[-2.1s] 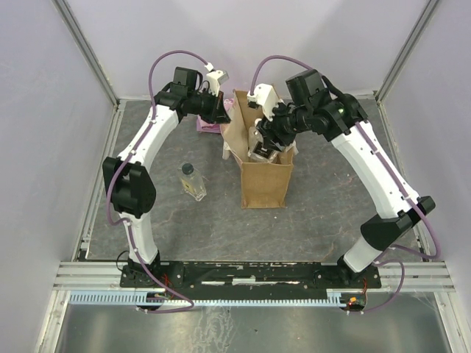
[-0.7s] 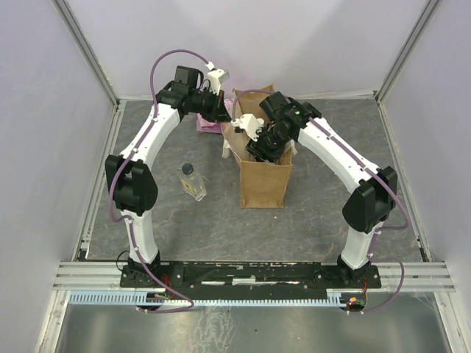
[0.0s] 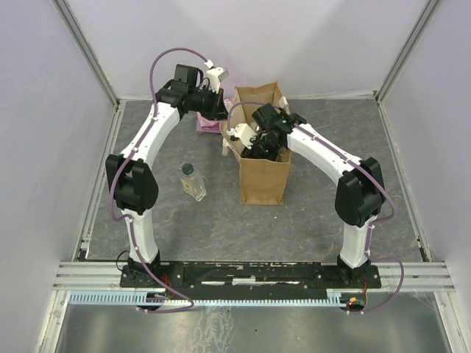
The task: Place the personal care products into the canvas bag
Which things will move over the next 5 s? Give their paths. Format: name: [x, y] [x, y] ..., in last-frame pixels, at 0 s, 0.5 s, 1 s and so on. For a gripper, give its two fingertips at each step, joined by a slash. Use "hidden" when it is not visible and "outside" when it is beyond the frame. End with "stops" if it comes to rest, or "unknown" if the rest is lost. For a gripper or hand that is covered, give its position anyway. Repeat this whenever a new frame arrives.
clear bottle with yellow label: [192, 182] [192, 182] [192, 182] [192, 182] [192, 182] [192, 182] [192, 182] [192, 182] [194, 183] [203, 183] [225, 171]
robot's right gripper: [258, 173]/[262, 163] [258, 173]/[263, 163] [254, 163]/[262, 149] [250, 150]/[261, 130] [217, 164]/[228, 141] [192, 175]/[205, 155] [184, 185]/[197, 167] [179, 185]/[191, 168] [183, 182]/[190, 171] [198, 188]/[204, 177] [210, 169]/[218, 156]

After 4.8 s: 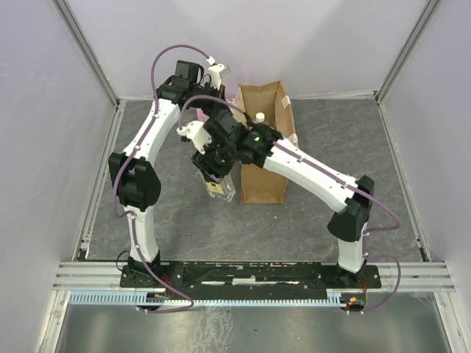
clear bottle with yellow label: [216, 181] [244, 150] [263, 141] [264, 143] [262, 150] [263, 157] hidden hidden hidden hidden [263, 165]
robot's right gripper: [206, 180]/[213, 167] [234, 143]/[243, 130] [260, 116]/[271, 104] [251, 143]/[259, 132] [252, 148]/[259, 138] [250, 161]/[257, 152] [252, 172]/[258, 162] [251, 182]/[256, 172] [251, 183]/[257, 173] [247, 164]/[259, 144] [264, 122]/[285, 104]

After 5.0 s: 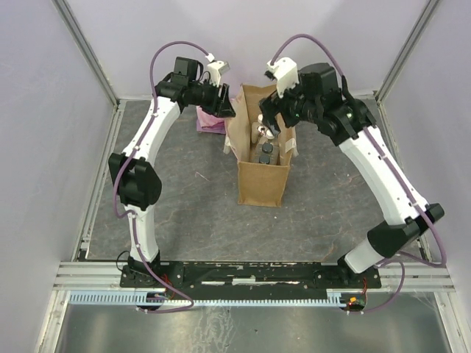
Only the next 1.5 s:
robot's left gripper: [227, 110]/[235, 115] [219, 97]/[236, 105] [178, 93]/[201, 93] [172, 102]/[196, 100]
robot's right gripper: [264, 121]/[285, 103] [310, 90]/[336, 85] [320, 113]/[345, 112] [323, 118]/[348, 117]

